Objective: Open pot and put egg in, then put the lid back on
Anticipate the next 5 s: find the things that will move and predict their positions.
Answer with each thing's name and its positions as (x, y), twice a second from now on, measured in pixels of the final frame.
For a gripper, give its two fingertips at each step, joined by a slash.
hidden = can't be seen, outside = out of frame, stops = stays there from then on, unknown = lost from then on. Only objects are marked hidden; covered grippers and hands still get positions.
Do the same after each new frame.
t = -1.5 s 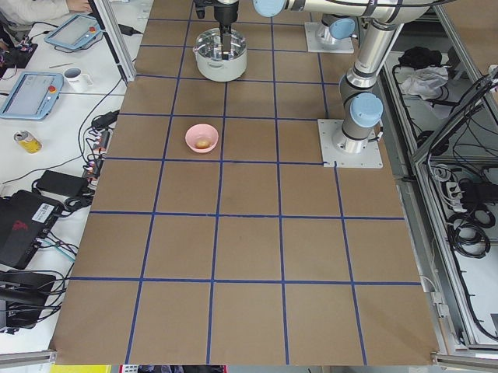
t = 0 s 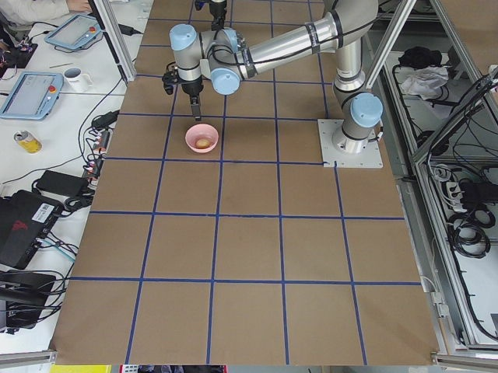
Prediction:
glass pot lid: (220, 43) (220, 41) (220, 30) (220, 16) (220, 1) hidden hidden hidden hidden hidden hidden
robot's left gripper: (199, 120)/(197, 104) (194, 127)/(193, 112) (196, 136)/(195, 121) (196, 140)/(195, 125) (199, 144)/(198, 128) (203, 145)/(202, 130) (205, 146)/(203, 131) (206, 148)/(204, 133) (206, 149)/(204, 134) stops
robot's right gripper: (217, 44)/(222, 33) (219, 43)/(221, 37) (217, 39)/(220, 33) (216, 18)/(218, 13) outside outside outside outside stops

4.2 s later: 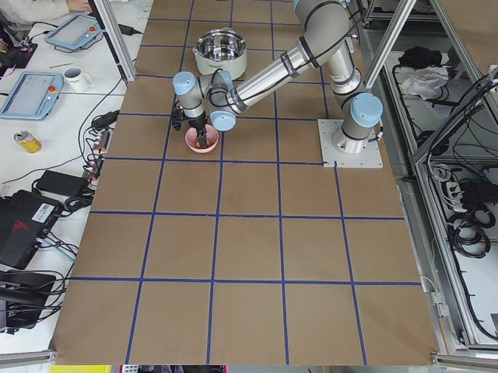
brown egg: (202, 144) (202, 143) (202, 143) (202, 136) (202, 126) (204, 108) (210, 61) (213, 41) (216, 36) (219, 47) hidden
robot's left gripper: (206, 149)/(205, 134) (206, 150)/(205, 136) (206, 149)/(205, 138) (205, 146)/(204, 139) (202, 141)/(201, 133) (208, 115)/(208, 107) (215, 69)/(215, 62) (218, 41)/(217, 34) (223, 47)/(223, 40) (222, 54)/(222, 48) (224, 57)/(224, 51)

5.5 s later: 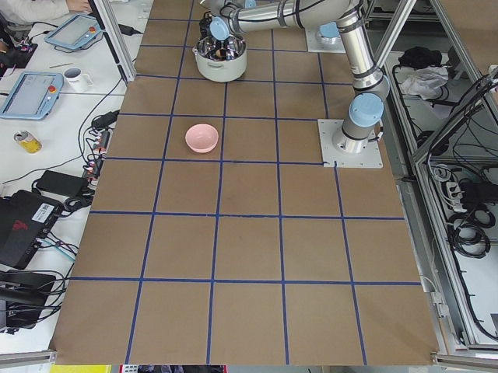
glass pot lid: (220, 0) (220, 1) (220, 1) (220, 6) (220, 18) (221, 30) (220, 37) (219, 41) stops
robot's left gripper: (224, 60)/(224, 53) (224, 59)/(224, 50) (224, 45)/(224, 32) (216, 40)/(216, 25) (217, 55)/(217, 39) (225, 58)/(225, 43) (228, 57)/(231, 42) stops
robot's right gripper: outside outside outside outside (218, 14)/(219, 8) (220, 28)/(221, 22) (219, 36)/(220, 30) (219, 40)/(220, 35) stops

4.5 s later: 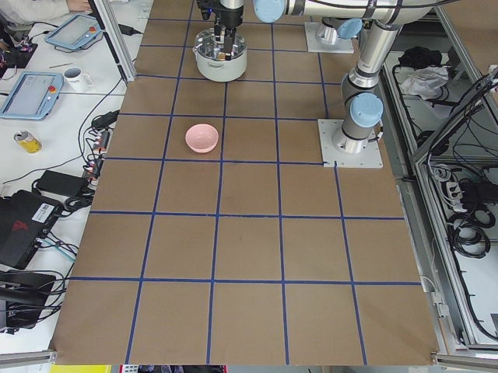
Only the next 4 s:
robot's right gripper: (219, 43)/(220, 38) (219, 44)/(220, 38) (219, 44)/(221, 39) (220, 44)/(222, 38) (220, 36)/(221, 26) (219, 6)/outside outside outside outside

